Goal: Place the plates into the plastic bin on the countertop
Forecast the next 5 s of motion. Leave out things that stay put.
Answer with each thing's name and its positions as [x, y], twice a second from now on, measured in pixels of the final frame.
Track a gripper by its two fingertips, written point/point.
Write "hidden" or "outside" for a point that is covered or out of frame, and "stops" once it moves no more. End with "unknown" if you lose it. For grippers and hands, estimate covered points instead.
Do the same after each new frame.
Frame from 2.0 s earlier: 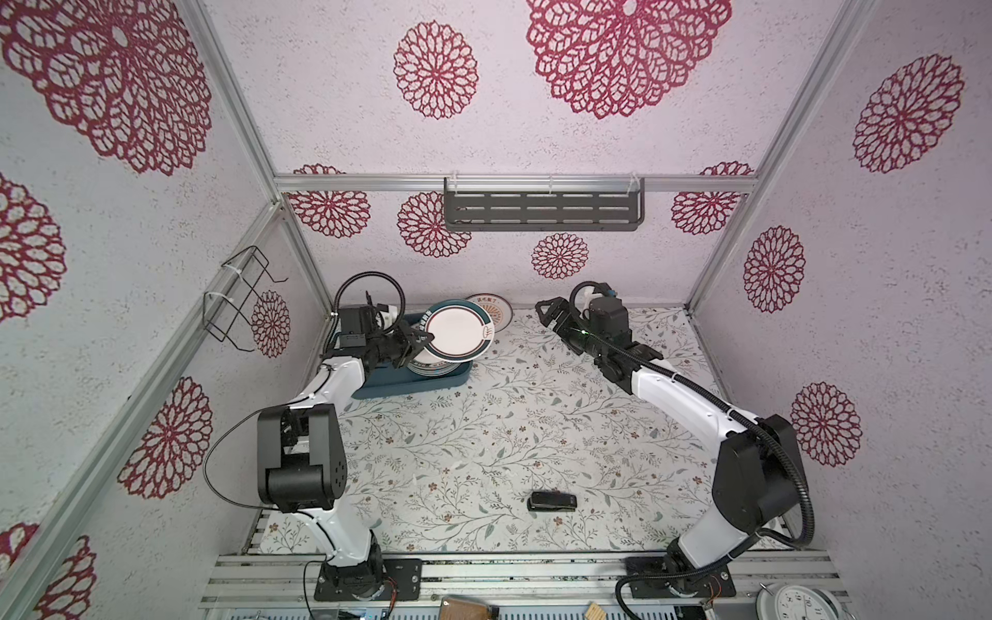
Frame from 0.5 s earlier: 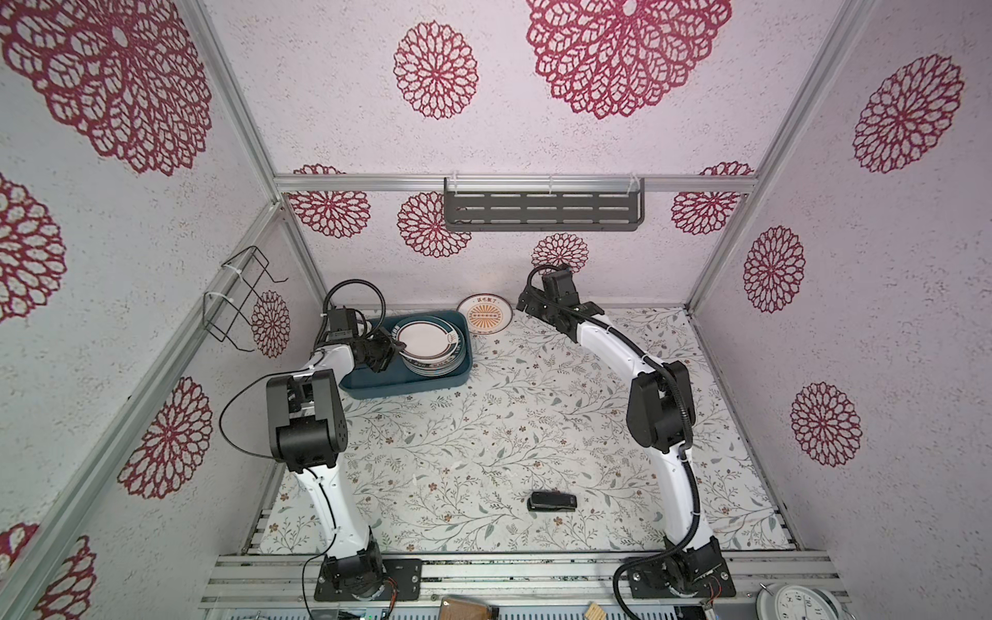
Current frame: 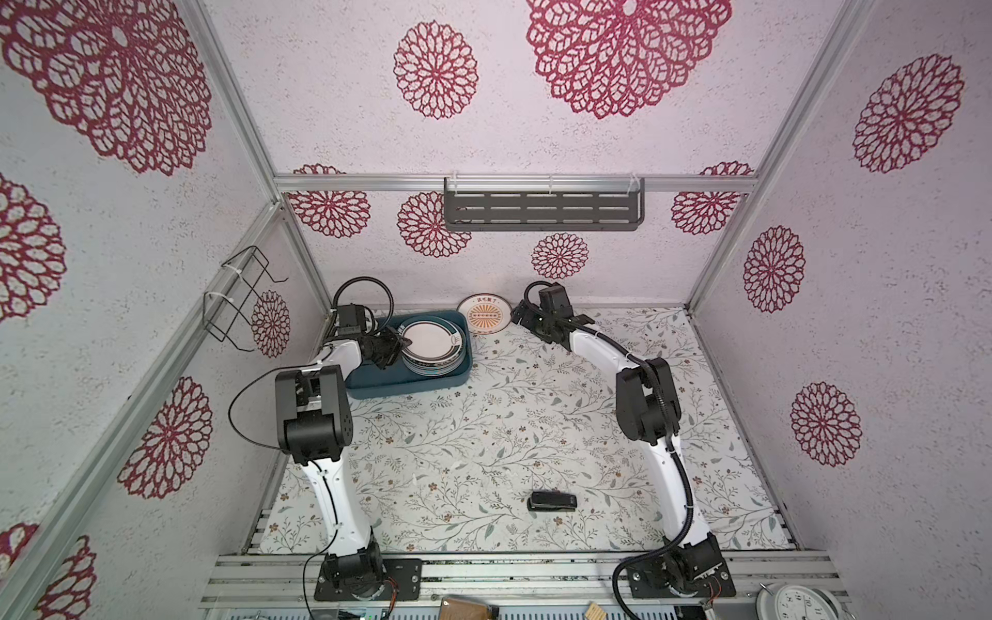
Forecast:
white plate with orange sunburst: [485, 313] [485, 313] [485, 313] [485, 313] [484, 313] [483, 309] [486, 312] [496, 326] [511, 343] [524, 346] [534, 347]
robot's left gripper: [408, 348]/[411, 342] [399, 355]/[413, 334] [394, 352]/[413, 332] [397, 340]/[417, 321] [394, 342]/[415, 322] [394, 342]/[415, 322] [395, 339]/[417, 319] [399, 340]/[421, 320] [409, 351]/[430, 331] [433, 358]/[454, 340] [458, 365]/[480, 349]
robot's right gripper: [514, 308]/[536, 322] [511, 309]/[530, 323] [506, 313]/[521, 328] [500, 310]/[509, 324] [500, 318]/[504, 326] [501, 322]/[502, 323] [503, 324]/[503, 324] [516, 336]/[516, 337] [532, 353]/[532, 353] [548, 355]/[548, 355] [560, 358]/[560, 359]

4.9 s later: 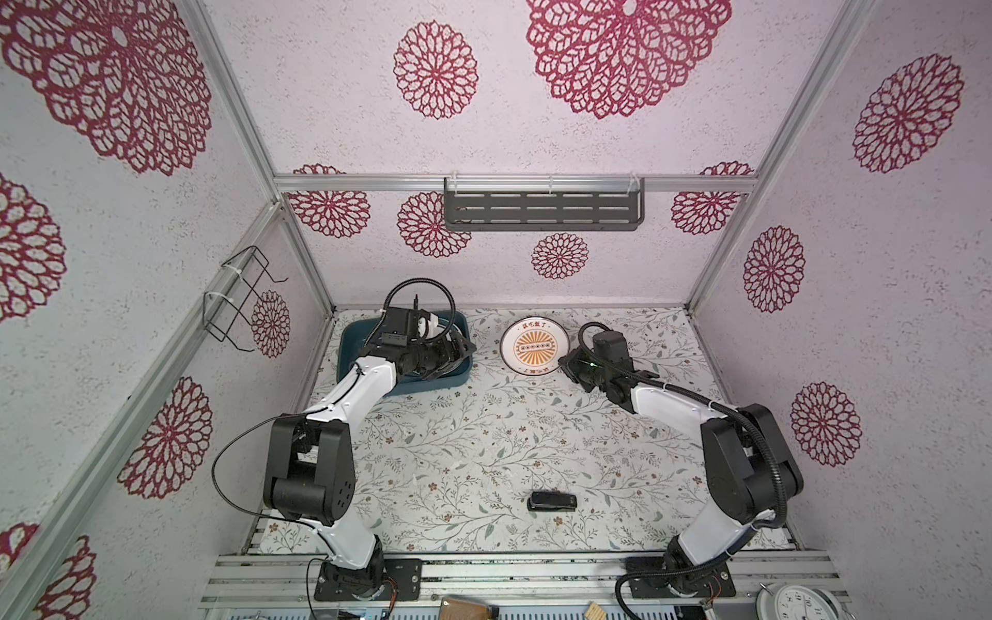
white plate with orange sunburst: [535, 346] [530, 351] [528, 353] [529, 352] [529, 350] [522, 344] [471, 327] [433, 326] [423, 336] stops
robot's left gripper: [453, 364]/[476, 348] [476, 366]/[496, 351] [493, 359]/[501, 354] [499, 356]/[500, 355] [498, 357]/[499, 356] [494, 349]/[495, 347] [440, 337]/[441, 335] [408, 337]/[409, 336] [403, 351]/[404, 350] [407, 348]/[408, 347] [403, 350]/[411, 338]
robot's right gripper: [559, 357]/[559, 357] [555, 358]/[555, 358] [556, 364]/[556, 365] [558, 364]/[561, 368] [576, 342]/[588, 362] [588, 339]/[609, 361] [574, 314]/[597, 336] [563, 294]/[585, 315] [560, 292]/[583, 314] [561, 295]/[584, 316] [559, 300]/[581, 322]

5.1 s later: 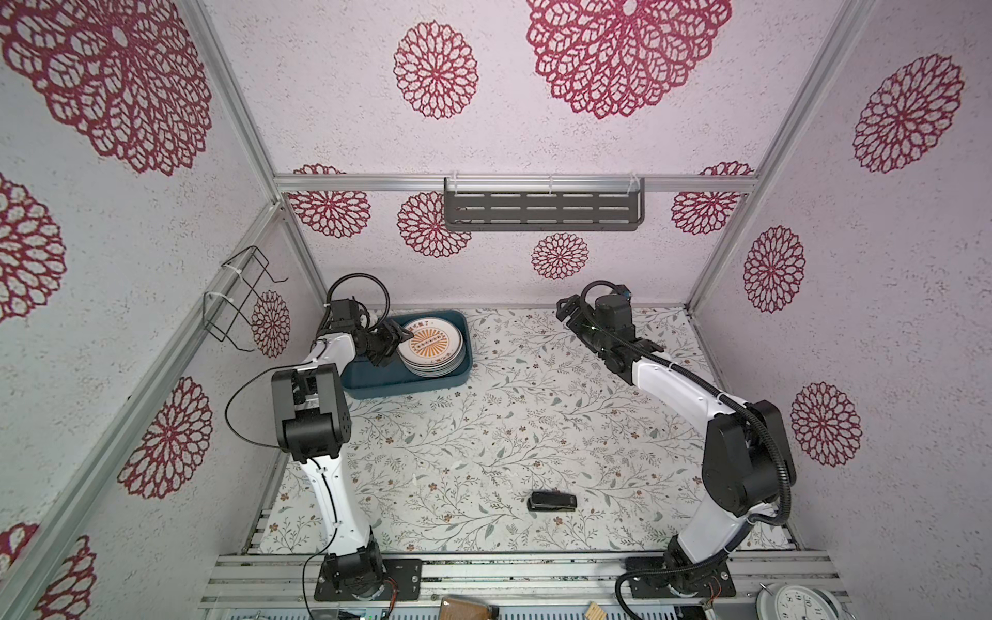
robot's left gripper: [402, 352]/[413, 335] [398, 350]/[415, 329] [388, 351]/[409, 329] [361, 343]/[391, 323] [324, 397]/[362, 375] [311, 430]/[349, 406] [326, 408]/[363, 390] [328, 389]/[366, 375] stops
robot's right gripper: [560, 300]/[582, 322] [561, 300]/[583, 322] [566, 311]/[589, 333] [590, 327]/[617, 349] [647, 370]/[683, 396] [667, 410]/[707, 435] [665, 402]/[707, 421] [654, 399]/[695, 410] [648, 390]/[688, 398] stops

